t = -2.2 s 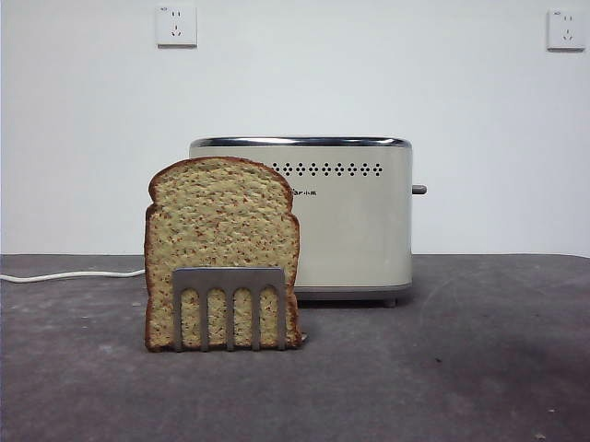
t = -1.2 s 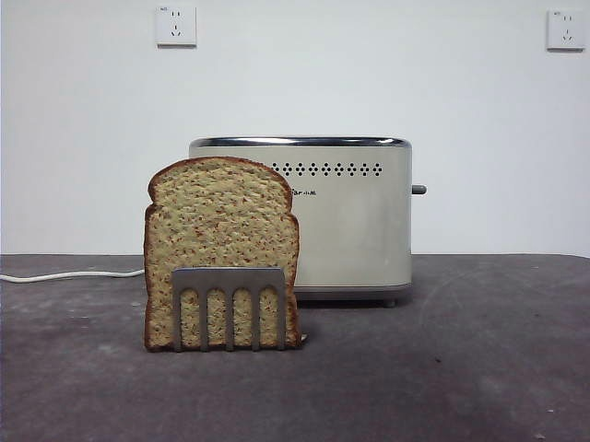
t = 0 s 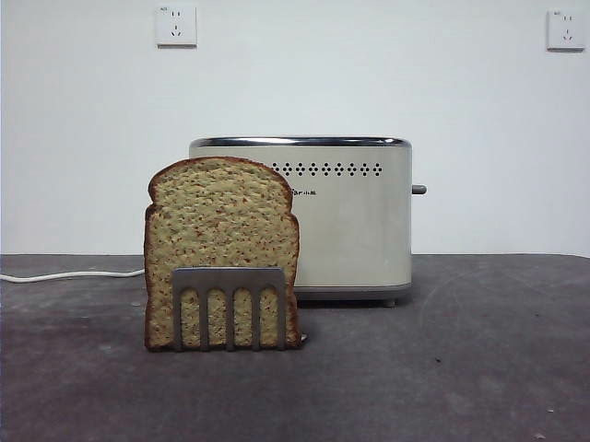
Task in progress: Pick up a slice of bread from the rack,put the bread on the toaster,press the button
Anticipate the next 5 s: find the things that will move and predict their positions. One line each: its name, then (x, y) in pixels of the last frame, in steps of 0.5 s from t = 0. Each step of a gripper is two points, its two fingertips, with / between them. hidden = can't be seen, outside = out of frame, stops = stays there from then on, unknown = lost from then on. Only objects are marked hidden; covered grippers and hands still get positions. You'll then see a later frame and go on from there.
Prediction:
slice of bread: (222, 255) (222, 255) (222, 255) (224, 241) (243, 137) (279, 29) (293, 87) (301, 134) (305, 160) stops
left gripper: outside (209, 109)/(213, 91) (216, 144)/(219, 131) (226, 174)/(228, 169) (232, 128)/(234, 123) outside (290, 40)/(292, 37) (296, 76)/(298, 73) (294, 87)/(297, 84) outside outside
right gripper: outside outside outside outside outside outside outside outside outside (426, 130)/(429, 127) (416, 170)/(419, 167)

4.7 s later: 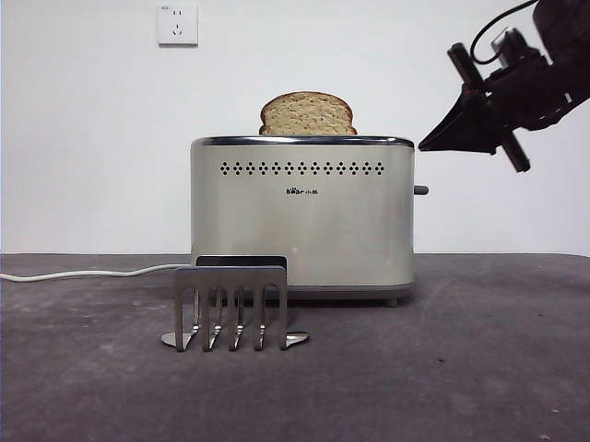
slice of bread: (307, 160) (307, 161) (306, 192) (306, 199) (306, 171) (302, 161) stops
gray toaster lever: (419, 190) (420, 192) (420, 225) (419, 232) (419, 200) (419, 191) stops
right gripper: (419, 148)/(422, 146) (414, 184)/(417, 181) (412, 216)/(415, 213) (411, 223)/(415, 220) (420, 191)/(423, 188) outside outside outside outside outside outside

